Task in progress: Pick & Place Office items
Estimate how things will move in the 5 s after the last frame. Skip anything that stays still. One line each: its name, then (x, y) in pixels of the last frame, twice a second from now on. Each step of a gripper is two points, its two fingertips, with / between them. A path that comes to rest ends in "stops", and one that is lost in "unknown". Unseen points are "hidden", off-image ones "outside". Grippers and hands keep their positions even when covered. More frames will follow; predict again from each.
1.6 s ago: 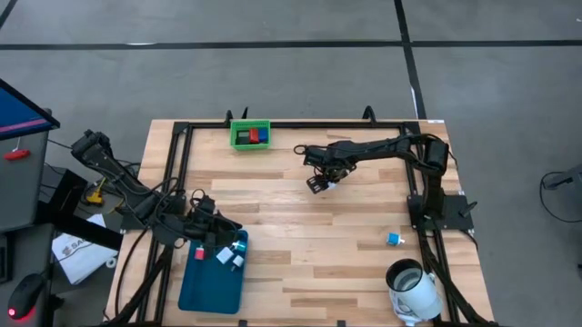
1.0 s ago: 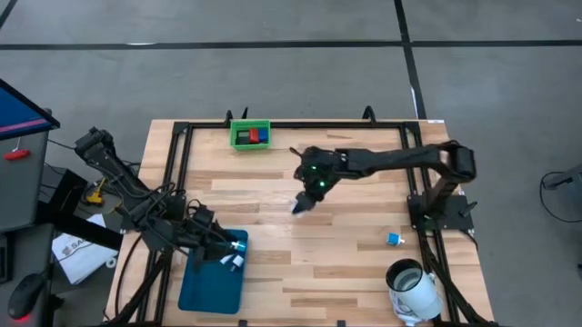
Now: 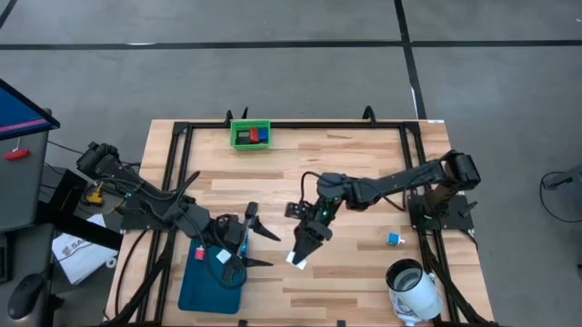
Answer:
white charger plug: (296, 260) (292, 250) (290, 243) (288, 241) (271, 243) (247, 245) (226, 246) (213, 246) stops
robot's left gripper: (281, 242)/(274, 265) (290, 237)/(283, 260) (293, 235)/(288, 252) (292, 239)/(289, 249) (280, 241)/(277, 250) (241, 253)/(239, 261) (218, 254)/(220, 262) (212, 243)/(215, 248) (217, 238)/(225, 250) (227, 230)/(232, 243) (234, 232)/(238, 245)
robot's right gripper: (294, 263)/(292, 263) (289, 253)/(287, 253) (286, 245)/(284, 245) (286, 243)/(283, 243) (283, 237)/(278, 238) (275, 218)/(271, 218) (273, 238)/(274, 234) (287, 249)/(294, 244) (334, 237)/(343, 230) (381, 236)/(390, 222) (381, 238)/(385, 222)

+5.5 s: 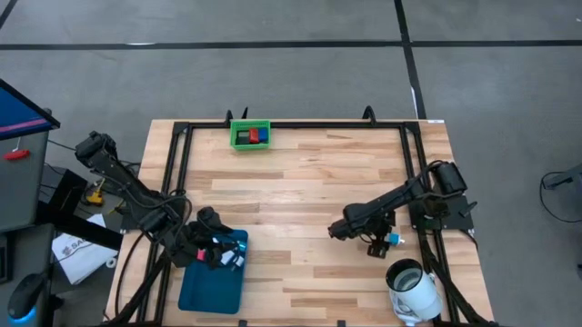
blue charger plug: (394, 239) (394, 239) (374, 233) (325, 220) (276, 206) (270, 221) (265, 236) (260, 242) (258, 236) (256, 230) (256, 231)
robot's left gripper: (235, 232)/(238, 245) (236, 233)/(239, 246) (236, 235)/(240, 248) (235, 237)/(238, 250) (238, 241)/(240, 254) (243, 218)/(247, 235) (247, 228)/(245, 257) (255, 222)/(252, 251) (260, 218)/(257, 247) (264, 216)/(262, 243) (265, 216)/(262, 241)
robot's right gripper: (391, 243)/(395, 227) (394, 248)/(397, 232) (397, 243)/(399, 236) (337, 248)/(339, 241) (273, 213)/(275, 211) (257, 238)/(257, 237) (259, 249)/(259, 248) (258, 245)/(258, 245) (256, 237)/(256, 237) stops

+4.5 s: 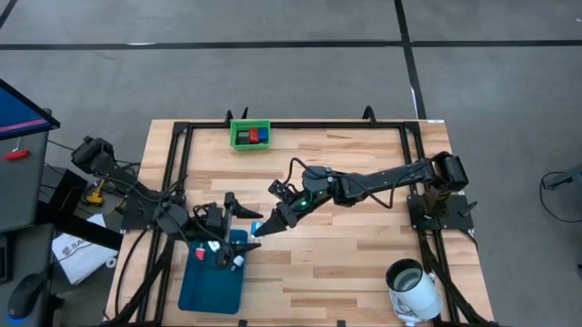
blue charger plug: (256, 230) (256, 231) (256, 231) (256, 231) (244, 226) (230, 234) (220, 247) (210, 259) stops
robot's left gripper: (264, 216)/(262, 243) (265, 216)/(262, 241) (264, 223)/(262, 239) (263, 222)/(261, 238) (254, 216)/(252, 230) (234, 229)/(234, 241) (215, 262)/(215, 273) (208, 262)/(212, 271) (206, 253)/(213, 265) (202, 255)/(201, 273) (207, 218)/(205, 236)
robot's right gripper: (255, 236)/(256, 236) (256, 237)/(256, 237) (255, 237)/(255, 237) (254, 237)/(255, 237) (254, 238)/(254, 237) (261, 257)/(266, 254) (266, 265)/(274, 259) (267, 267)/(275, 261) (267, 270)/(275, 263) (270, 275)/(275, 267) (268, 260)/(273, 251)

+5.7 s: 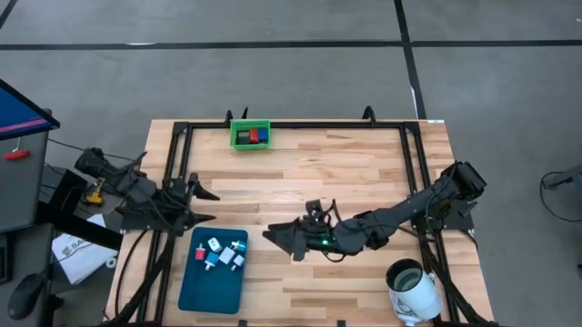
robot's left gripper: (221, 201)/(217, 218) (221, 195)/(218, 211) (228, 199)/(225, 215) (231, 193)/(228, 209) stops
robot's right gripper: (263, 233)/(268, 227) (264, 226)/(269, 222) (265, 223)/(270, 220) (265, 217)/(270, 215) (264, 221)/(269, 217) (254, 221)/(258, 207) (261, 222)/(256, 207) (326, 211)/(321, 195) (364, 217)/(356, 203) (372, 214)/(365, 200) (368, 215)/(362, 201)

